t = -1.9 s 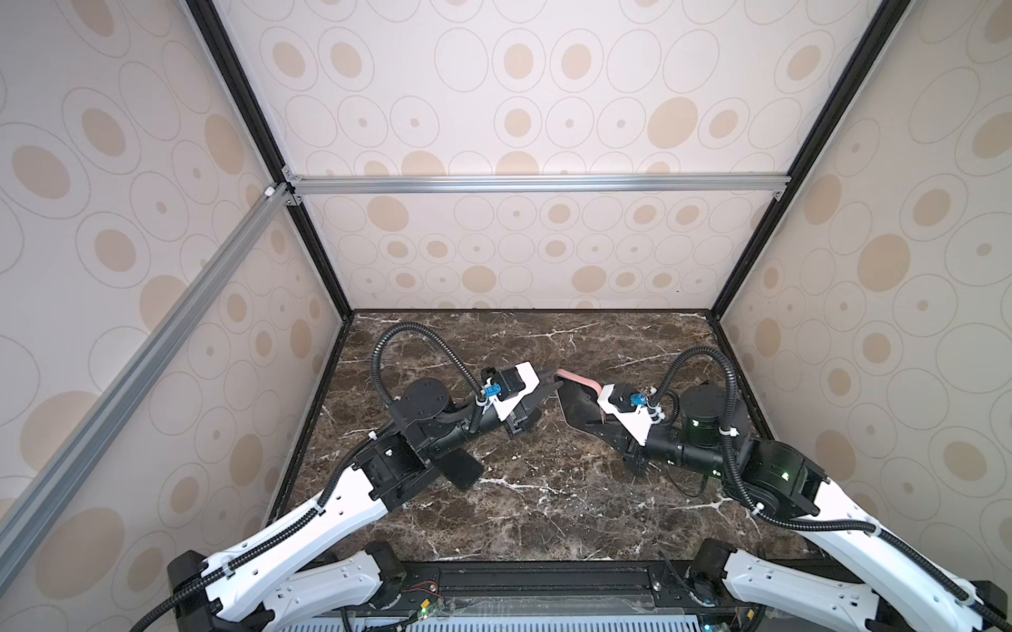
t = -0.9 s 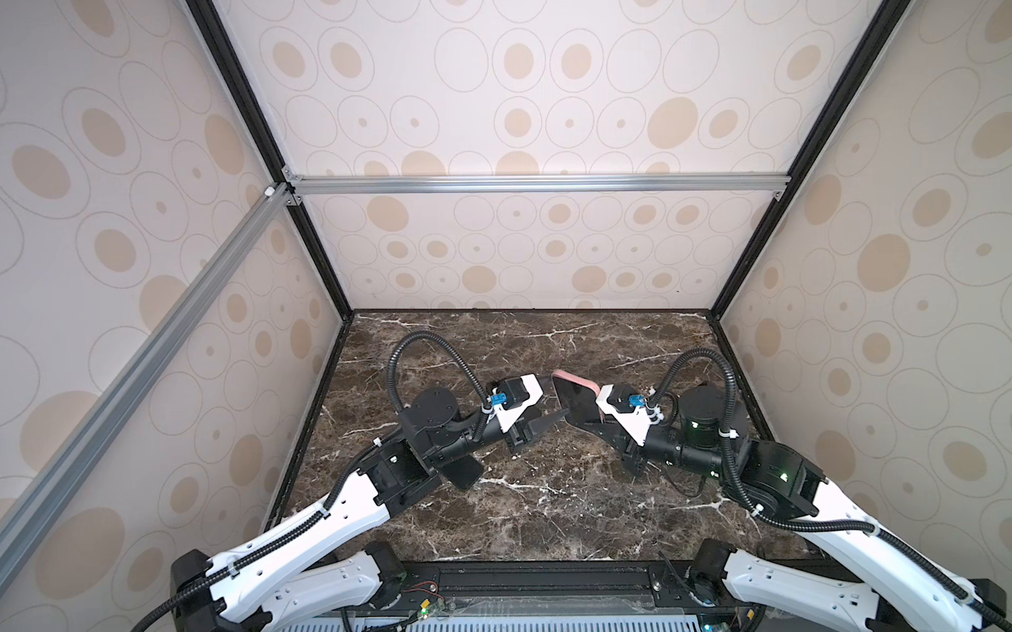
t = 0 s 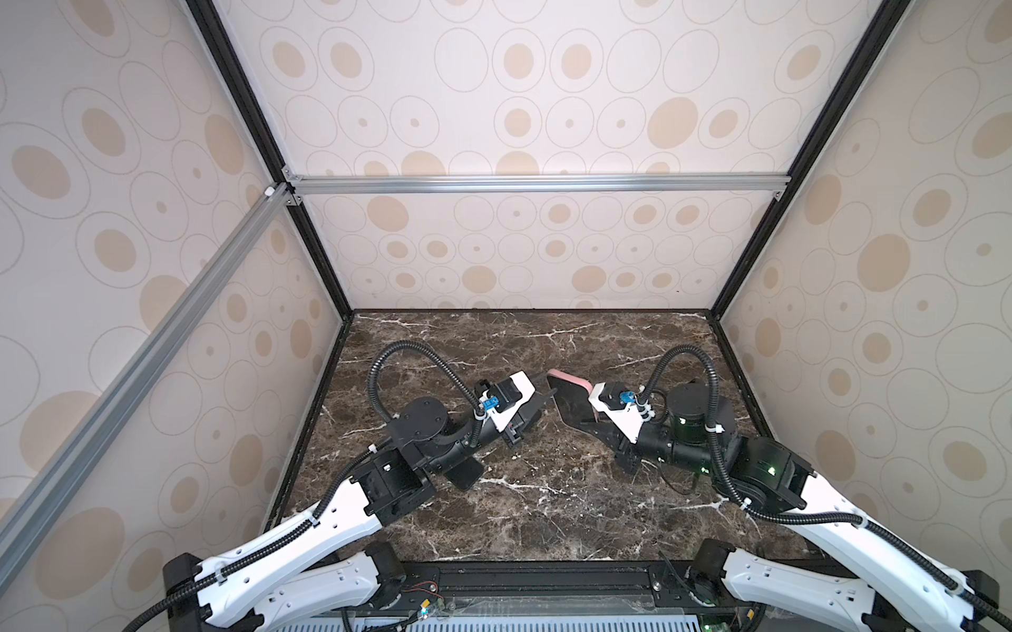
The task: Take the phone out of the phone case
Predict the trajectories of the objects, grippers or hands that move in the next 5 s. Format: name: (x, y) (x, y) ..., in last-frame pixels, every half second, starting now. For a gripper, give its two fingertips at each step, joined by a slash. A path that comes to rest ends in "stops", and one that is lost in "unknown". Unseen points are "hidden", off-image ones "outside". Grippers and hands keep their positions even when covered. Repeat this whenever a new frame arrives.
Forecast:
left gripper: (544, 395)/(549, 401) (548, 386)/(553, 394) (552, 379)/(557, 390) (557, 376)/(564, 386) (562, 381)/(569, 391) (565, 385)/(573, 396) (566, 388)/(575, 399) (561, 386)/(569, 396) stops
right gripper: (585, 409)/(577, 422) (587, 411)/(580, 424) (588, 412)/(582, 425) (591, 411)/(585, 423) (596, 417)/(590, 430) (600, 421)/(593, 435) (601, 422)/(594, 436) (594, 412)/(587, 424) stops

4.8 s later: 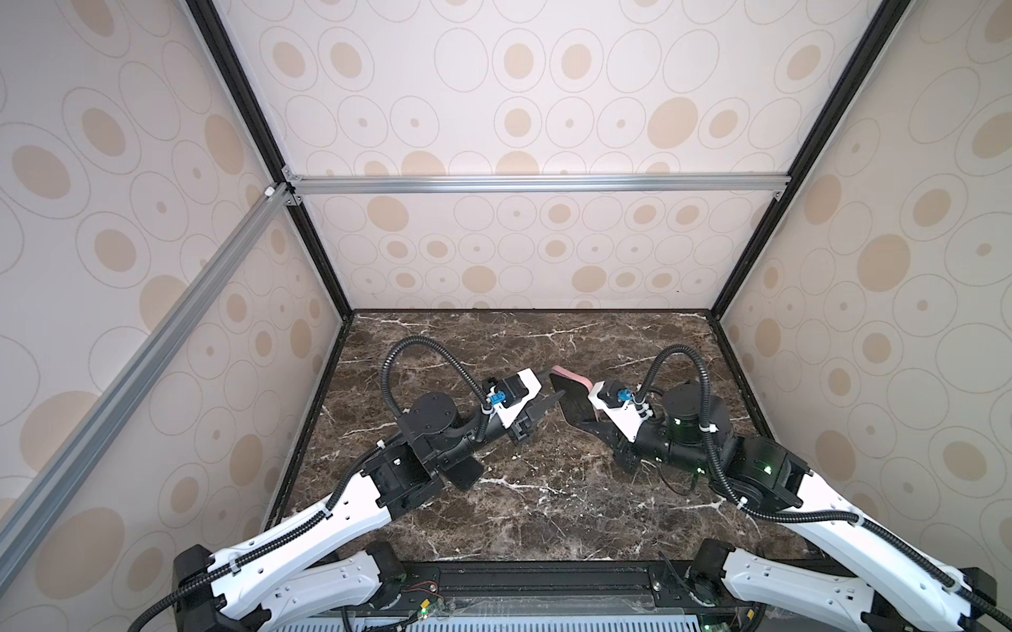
pink phone case: (576, 398) (576, 400) (576, 401) (576, 402) (579, 404) (583, 407) (587, 411) (585, 420) (579, 427) stops
black phone with purple edge: (574, 400) (574, 402) (574, 404) (575, 405) (577, 408) (580, 412) (582, 416) (580, 427) (574, 435) stops
left gripper: (557, 386)/(564, 393) (555, 382)/(563, 391) (554, 379)/(562, 388) (553, 377)/(561, 386) (555, 378)/(563, 388) (560, 381)/(567, 393) (564, 384)/(572, 398) (569, 400)/(578, 418) (572, 412)/(579, 432) stops
right gripper: (587, 408)/(580, 420) (587, 409)/(580, 422) (587, 410)/(580, 423) (588, 411)/(581, 424) (590, 414)/(584, 428) (594, 419)/(587, 434) (598, 425)/(590, 441) (597, 431)/(590, 450) (590, 436)/(582, 456) (582, 435)/(572, 454) (591, 437)/(582, 457)

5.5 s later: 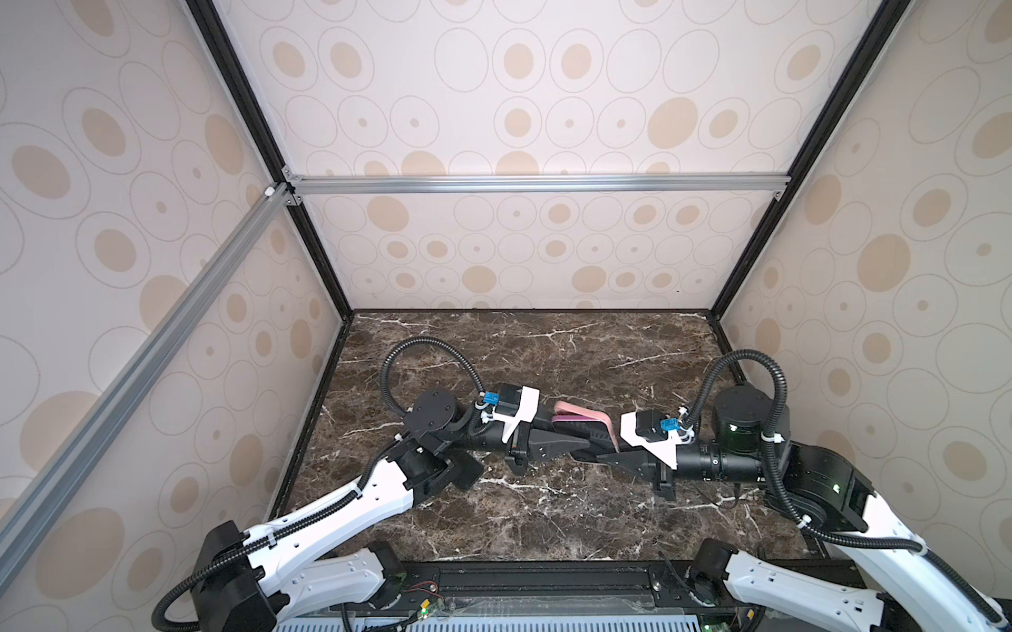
pink phone case: (585, 430) (574, 425) (571, 425) (571, 426) (571, 425) (571, 424) (577, 419) (604, 422) (640, 440) (649, 449) (655, 450)
black phone with purple edge: (580, 439) (571, 433) (566, 434) (564, 438) (563, 438) (563, 438) (561, 440) (567, 441) (586, 440) (592, 446) (607, 453)
left gripper: (582, 423)/(588, 442) (577, 421)/(581, 436) (578, 425)/(579, 438) (580, 430)/(580, 442) (580, 430)/(580, 442) (579, 430)/(579, 442) (574, 431)/(575, 443) (575, 432)/(577, 439) (585, 433)/(590, 431) (590, 439)/(595, 436) (605, 447)/(610, 443)
right gripper: (602, 436)/(596, 458) (612, 424)/(602, 455) (600, 407)/(590, 436) (580, 393)/(572, 415) (572, 400)/(569, 419) (568, 407)/(569, 420) (577, 401)/(581, 410) (612, 395)/(617, 403) (650, 413)/(654, 421) (659, 422)/(664, 430) (661, 423)/(666, 431)

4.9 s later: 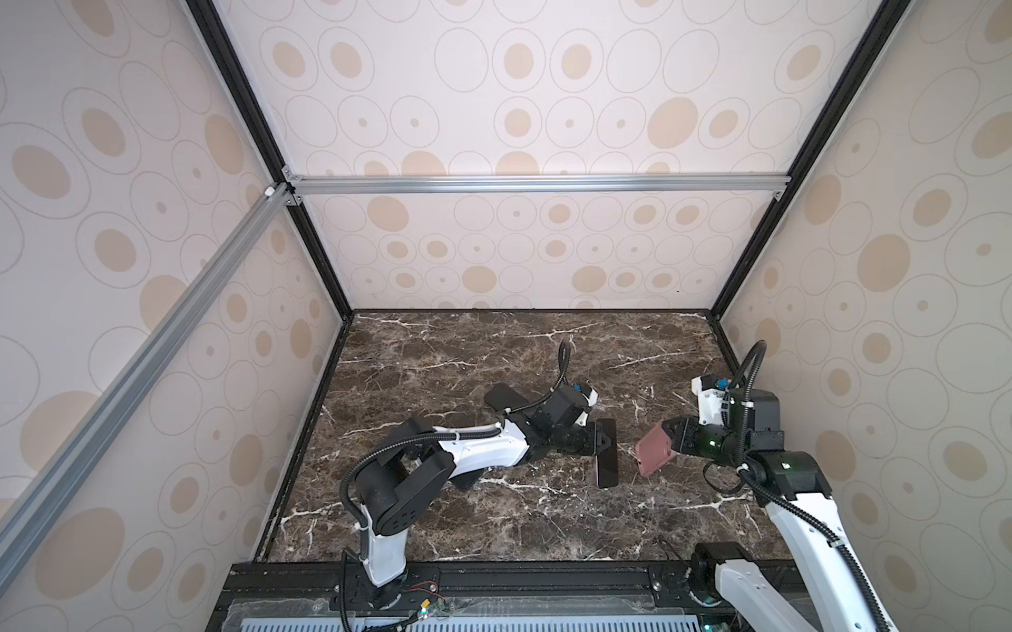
pink phone case: (656, 449) (650, 453) (652, 457) (652, 465) (654, 461) (655, 455) (650, 455) (655, 452) (638, 439) (618, 447) (614, 443)
left gripper: (604, 446)/(609, 442) (610, 450)/(615, 446) (610, 453)/(615, 449) (612, 455)/(617, 450) (611, 456)/(615, 449) (609, 457)/(613, 447) (602, 458)/(609, 446) (593, 458)/(602, 446) (584, 437)/(600, 419) (592, 444)/(604, 432) (598, 443)/(607, 432)
right gripper: (663, 422)/(667, 430) (656, 427)/(661, 434) (656, 428)/(661, 436) (656, 439)/(662, 447) (663, 438)/(667, 447) (666, 434)/(670, 444) (663, 433)/(667, 442) (666, 430)/(670, 439) (651, 415)/(657, 425) (626, 420)/(633, 428) (620, 417)/(630, 428)

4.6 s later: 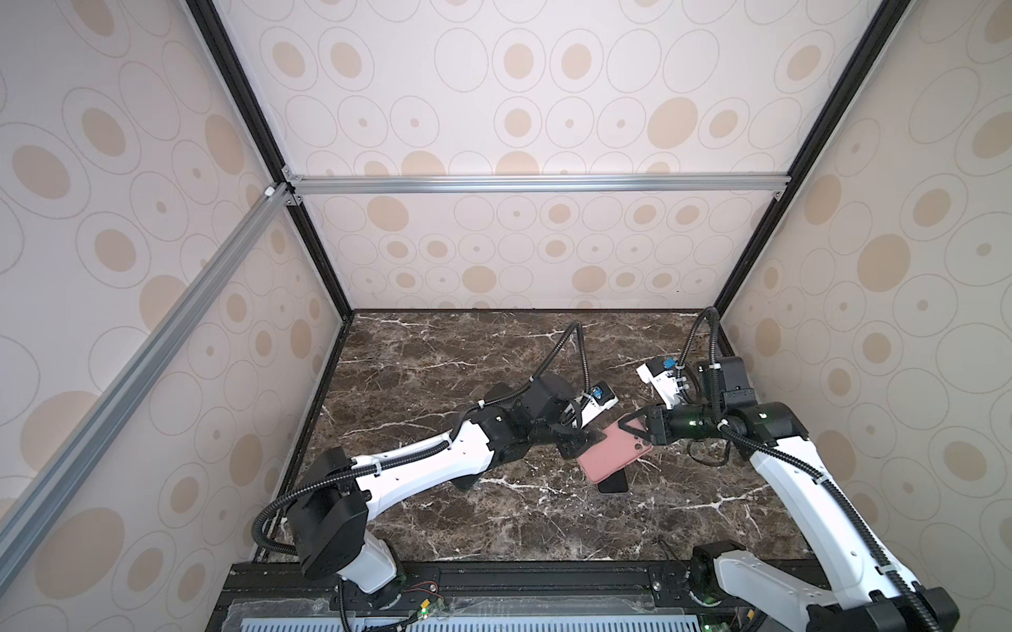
pink phone case: (613, 450) (614, 441) (615, 431) (615, 412) (608, 399) (598, 396) stops
left gripper: (595, 447)/(606, 436) (599, 442)/(608, 431) (604, 436)/(610, 425) (607, 416)/(617, 407) (601, 402)/(610, 395) (590, 398)/(599, 391) (581, 394)/(593, 386) (553, 391)/(567, 383) (502, 409)/(511, 395) (463, 423)/(466, 403) (458, 423)/(463, 401)
right gripper: (620, 422)/(628, 430) (621, 416)/(630, 428) (621, 411)/(632, 427) (636, 405)/(642, 425) (633, 405)/(635, 424) (625, 404)/(626, 422) (616, 407)/(618, 426) (585, 416)/(592, 436) (540, 413)/(551, 433) (512, 405)/(525, 424) (509, 407)/(522, 426)

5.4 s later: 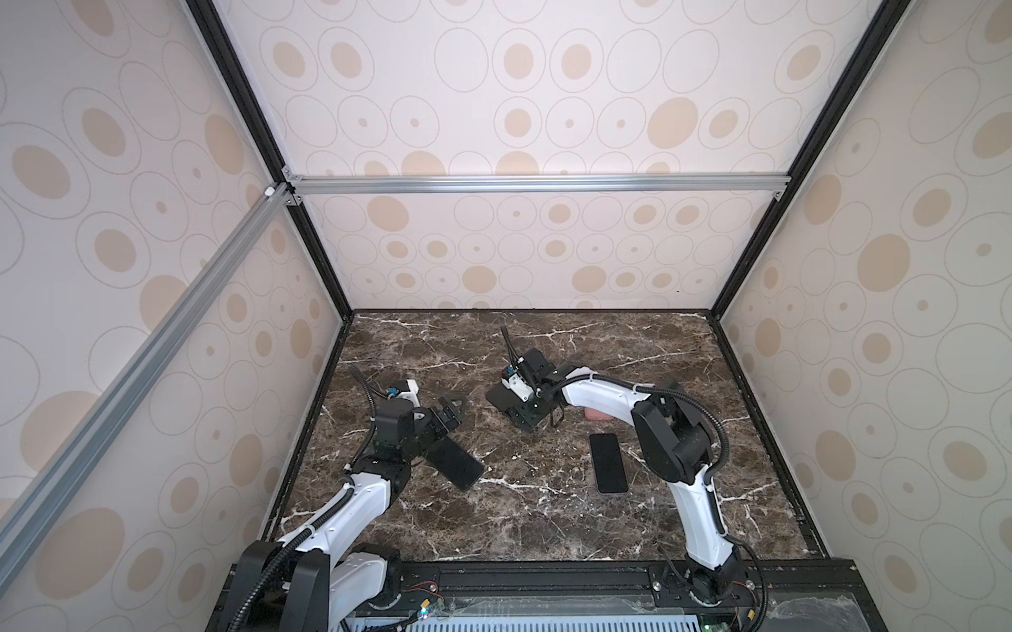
black phone in dark case: (512, 406) (536, 430) (536, 436) (534, 436) (535, 436) (536, 429) (533, 402) (543, 414) (551, 431) (557, 443) (561, 446)
left gripper: (457, 422)/(462, 400) (489, 439)/(493, 420) (509, 450)/(512, 433) (523, 447)/(524, 431) (528, 444)/(529, 431) (529, 434)/(532, 426) (528, 408)/(534, 400) (540, 420)/(546, 412) (546, 437)/(554, 429) (550, 448)/(560, 441) (553, 453)/(563, 449)
right gripper: (509, 409)/(522, 427) (531, 436)/(542, 455) (529, 447)/(540, 463) (528, 447)/(538, 463) (528, 448)/(538, 463) (534, 445)/(545, 462) (566, 421)/(580, 447) (586, 396)/(584, 422) (588, 395)/(578, 416) (579, 413)/(571, 427) (582, 416)/(576, 428)

